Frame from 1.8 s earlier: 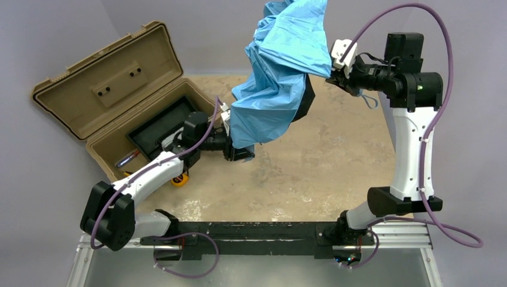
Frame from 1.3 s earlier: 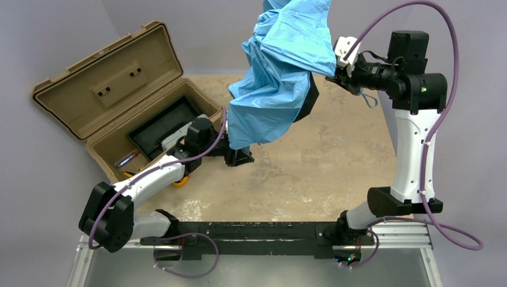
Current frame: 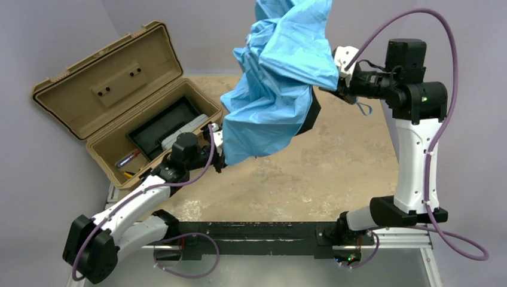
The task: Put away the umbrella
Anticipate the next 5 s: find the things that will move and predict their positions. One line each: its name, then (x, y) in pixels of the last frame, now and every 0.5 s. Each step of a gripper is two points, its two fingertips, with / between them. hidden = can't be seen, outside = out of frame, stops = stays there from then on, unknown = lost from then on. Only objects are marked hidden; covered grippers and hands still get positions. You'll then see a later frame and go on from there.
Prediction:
light blue umbrella: (280, 78) (274, 129) (266, 135) (261, 146) (257, 157) (252, 167) (248, 172) (248, 171) (249, 173) (245, 176) (244, 170)
robot's left gripper: (240, 155)/(240, 156) (218, 145)/(218, 145) (209, 139)/(210, 139) (203, 129)/(204, 130) (210, 124)/(210, 124) (211, 118)/(211, 119) (216, 118)/(216, 119) (210, 122)/(211, 123) (212, 125)/(212, 125) (217, 117)/(218, 118) (228, 115)/(228, 115)
robot's right gripper: (319, 86)/(320, 84) (307, 130)/(307, 128) (302, 129)/(302, 127) (295, 134)/(295, 132) (293, 146)/(293, 145) (295, 168)/(295, 166) (291, 169)/(290, 168) (292, 165)/(292, 163) (289, 165)/(289, 163) (285, 177)/(284, 176) (287, 176)/(286, 174)

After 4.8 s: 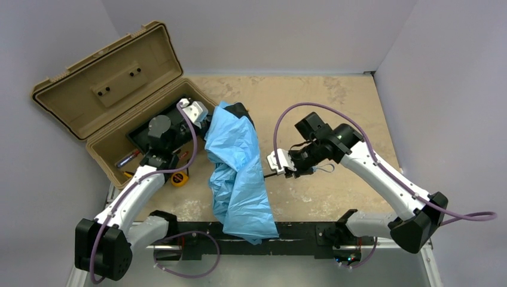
light blue umbrella: (243, 172) (246, 165) (264, 152) stops
robot's left gripper: (223, 115)/(223, 116) (233, 112)/(233, 112) (259, 101)/(259, 101) (264, 108)/(264, 108) (270, 107)/(270, 108) (266, 89)/(270, 98) (253, 57)/(268, 71) (225, 57)/(244, 71) (224, 107)/(240, 113) (229, 101)/(244, 104) (256, 119)/(262, 120)
robot's right gripper: (285, 176)/(285, 174) (291, 174)/(290, 172) (308, 162)/(308, 160) (312, 172)/(312, 171) (306, 169)/(306, 168) (306, 163)/(305, 162) (304, 159)/(303, 156) (302, 142)/(301, 131) (272, 176)/(263, 147) (261, 177)/(258, 151) (264, 176)/(262, 151)

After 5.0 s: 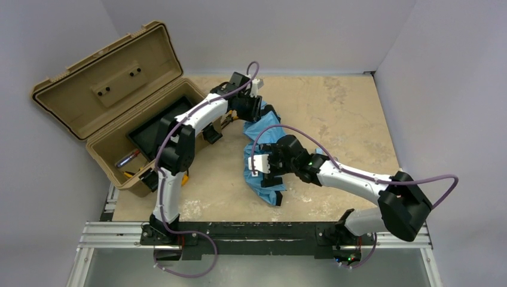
light blue umbrella: (268, 154) (267, 155) (267, 156) (270, 159) (271, 163) (270, 160) (271, 152) (273, 160) (274, 162) (273, 160) (270, 155)
robot's left gripper: (256, 121)/(261, 122) (256, 136)/(260, 137) (256, 149)/(259, 149) (258, 152)/(261, 153) (259, 157)/(262, 157) (259, 159)/(262, 159) (262, 157)/(264, 157) (263, 160)/(265, 160) (262, 163)/(264, 163) (262, 163)/(264, 163) (259, 160)/(263, 160)
robot's right gripper: (264, 175)/(263, 151) (266, 176)/(264, 152) (265, 161)/(265, 152) (264, 166)/(264, 150) (263, 177)/(260, 167) (270, 191)/(269, 190) (263, 165)/(262, 163) (274, 191)/(268, 180) (271, 182)/(264, 156) (275, 185)/(267, 163) (264, 167)/(262, 160)

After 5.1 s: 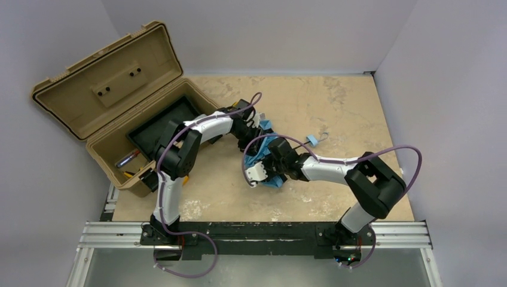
light blue umbrella: (269, 154) (271, 154) (272, 154) (272, 155) (275, 157) (278, 159) (280, 160) (278, 158) stops
robot's left gripper: (258, 158)/(263, 158) (253, 130)/(262, 132) (243, 144)/(251, 145) (253, 148)/(255, 148) (262, 156)/(262, 156) (267, 162)/(268, 162) (268, 162)/(270, 162) (263, 137)/(269, 136) (214, 130)/(235, 135) (234, 162)/(246, 181) (254, 157)/(262, 179)
robot's right gripper: (265, 166)/(262, 160) (268, 167)/(265, 160) (268, 167)/(265, 160) (268, 168)/(266, 161) (272, 168)/(270, 161) (279, 175)/(274, 162) (278, 174)/(275, 165) (275, 172)/(272, 163) stops

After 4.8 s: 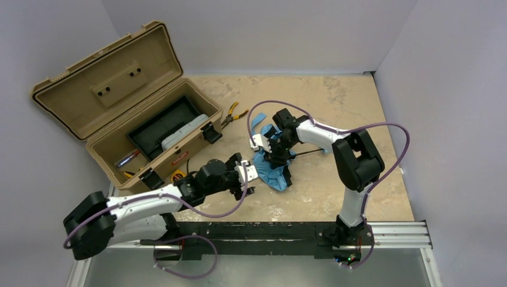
robot's left gripper: (246, 164)/(255, 186) (258, 154)/(266, 175) (238, 155)/(251, 167) (241, 163)/(251, 175) (253, 160)/(261, 181) (264, 150)/(271, 169) (266, 153)/(271, 172) (266, 160)/(270, 174) (265, 161)/(267, 170) (265, 160)/(268, 167) (266, 161)/(269, 165)
robot's right gripper: (273, 169)/(271, 162) (273, 168)/(271, 161) (273, 166)/(273, 157) (274, 159)/(273, 151) (274, 162)/(273, 155) (274, 165)/(272, 158) (272, 174)/(269, 168) (272, 173)/(269, 167) (283, 168)/(279, 157) (288, 165)/(284, 142) (280, 162)/(276, 145)

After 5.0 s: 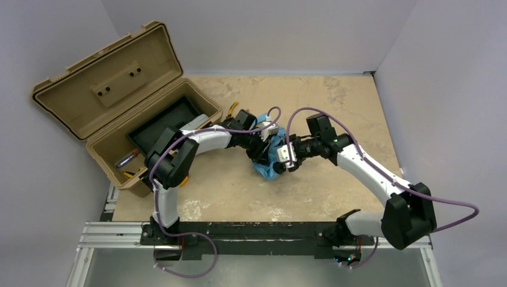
robot's left gripper: (266, 161)/(269, 165) (266, 161)/(269, 165) (266, 161)/(269, 164) (266, 161)/(269, 164) (267, 161)/(270, 163) (262, 141)/(270, 143) (229, 143)/(242, 152) (250, 160)/(256, 180) (268, 152)/(271, 171) (266, 156)/(268, 171) (267, 160)/(267, 163)
robot's right gripper: (279, 161)/(275, 146) (270, 165)/(269, 163) (280, 170)/(276, 154) (277, 168)/(272, 149) (274, 162)/(272, 155) (275, 165)/(273, 159) (278, 169)/(276, 163) (275, 166)/(274, 162) (275, 167)/(273, 162) (275, 167)/(273, 162) (278, 166)/(275, 156)

